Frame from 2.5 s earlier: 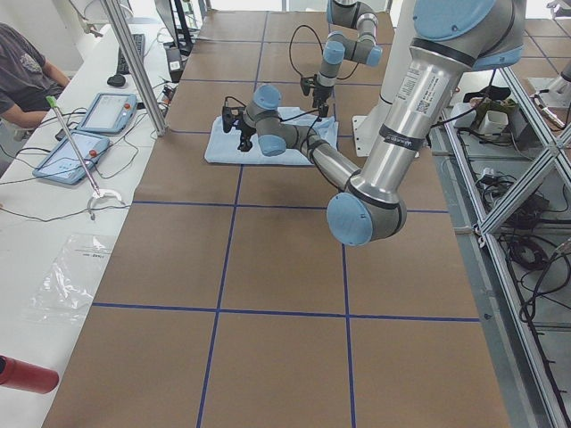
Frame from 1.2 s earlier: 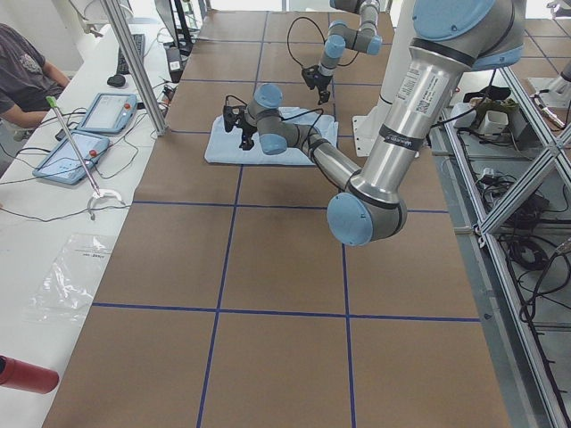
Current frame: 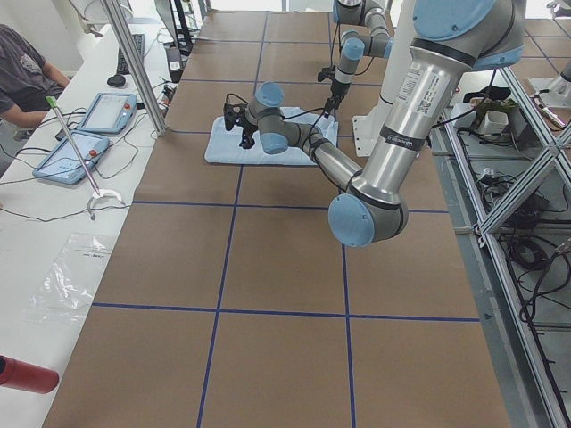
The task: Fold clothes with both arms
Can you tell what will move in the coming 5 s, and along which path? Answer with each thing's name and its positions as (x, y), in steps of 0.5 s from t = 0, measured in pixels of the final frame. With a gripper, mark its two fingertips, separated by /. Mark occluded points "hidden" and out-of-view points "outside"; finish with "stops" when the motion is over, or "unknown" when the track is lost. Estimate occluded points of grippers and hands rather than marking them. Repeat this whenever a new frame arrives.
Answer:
robot's left gripper: (241, 145)/(239, 127) (241, 145)/(239, 126) (239, 145)/(237, 126) (239, 145)/(237, 126) (239, 145)/(237, 126) (239, 145)/(237, 126) (240, 143)/(238, 125) (267, 147)/(262, 130) (312, 152)/(303, 138) (334, 159)/(324, 146) (340, 162)/(331, 150)
robot's right gripper: (325, 118)/(334, 109) (325, 121)/(339, 117) (319, 121)/(334, 120) (320, 123)/(335, 121) (323, 125)/(337, 123) (329, 126)/(332, 125) (331, 123)/(331, 123) stops

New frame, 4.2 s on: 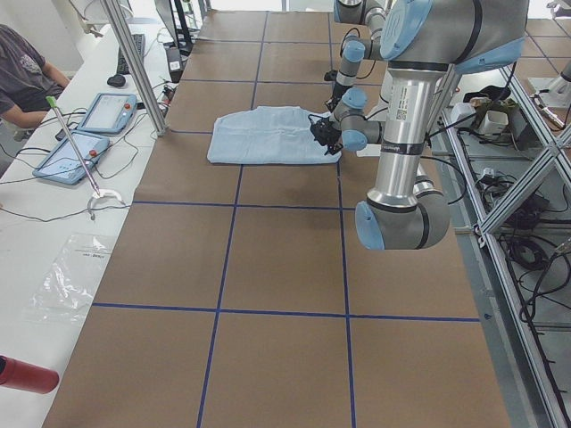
light blue shirt: (273, 136) (273, 136) (273, 136) (272, 135) (270, 133) (263, 134) (256, 136) (250, 137) stops
robot's left gripper: (325, 154)/(316, 141) (338, 161)/(328, 149) (341, 161)/(332, 151) (337, 151)/(337, 150) (336, 116)/(335, 116) (301, 112)/(301, 112) (257, 125)/(257, 125) (225, 141)/(225, 141) (215, 154)/(214, 153) (210, 166)/(207, 156) (210, 168)/(206, 148)
robot's right gripper: (332, 120)/(333, 120) (332, 120)/(332, 120) (332, 120)/(333, 120) (332, 119)/(332, 119) (323, 104)/(323, 104) (295, 92)/(295, 92) (260, 101)/(260, 101) (234, 116)/(235, 117) (225, 120)/(225, 120) (216, 119)/(225, 119) (208, 109)/(224, 108)

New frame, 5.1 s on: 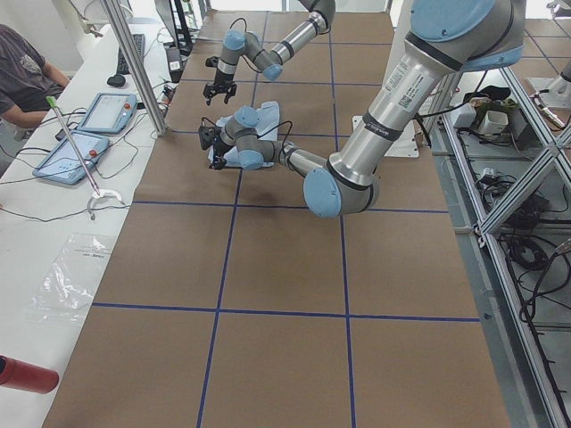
robot's left gripper: (210, 168)/(207, 148) (204, 179)/(209, 158) (188, 221)/(204, 200) (185, 259)/(206, 237) (188, 258)/(209, 235) (191, 260)/(212, 236) (196, 265)/(216, 241) (199, 266)/(218, 241) (199, 258)/(219, 234) (199, 251)/(219, 228) (203, 248)/(223, 225)
robot's right gripper: (209, 105)/(225, 103) (224, 64)/(235, 59) (245, 20)/(250, 13) outside outside (264, 3)/outside (266, 6)/outside (273, 11)/(273, 5) stops

